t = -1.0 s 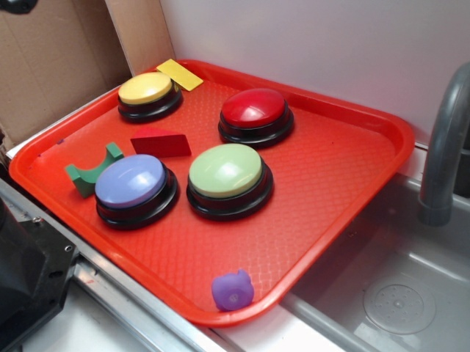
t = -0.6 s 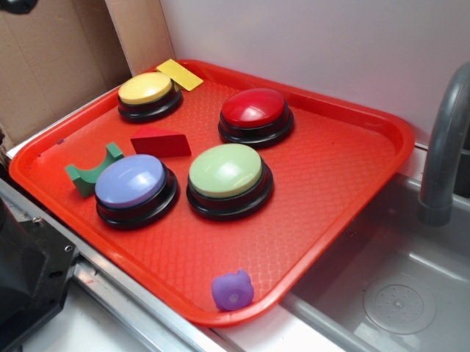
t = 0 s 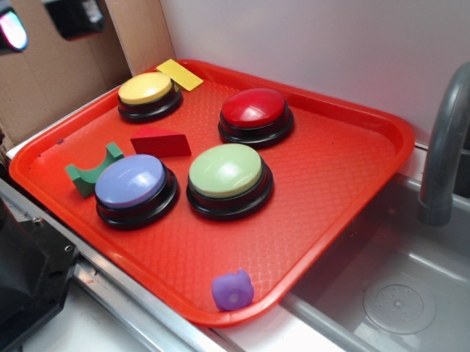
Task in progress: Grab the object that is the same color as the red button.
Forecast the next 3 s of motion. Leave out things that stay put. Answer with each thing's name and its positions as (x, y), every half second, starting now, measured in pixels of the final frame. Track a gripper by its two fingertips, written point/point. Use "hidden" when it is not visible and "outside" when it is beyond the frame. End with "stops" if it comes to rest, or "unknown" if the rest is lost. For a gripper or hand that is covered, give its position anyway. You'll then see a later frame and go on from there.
red triangular block: (161, 143) (161, 143) (159, 144) (157, 144) (156, 144) (152, 129) (137, 95)
green arch block: (95, 171) (94, 171) (89, 173) (83, 174) (77, 176) stops
robot's right gripper: (32, 59)/(94, 43) (101, 108)/(158, 85) (132, 140)/(175, 115) (143, 161)/(179, 136) (148, 159)/(180, 137) (146, 144)/(176, 128) (137, 100)/(175, 93)

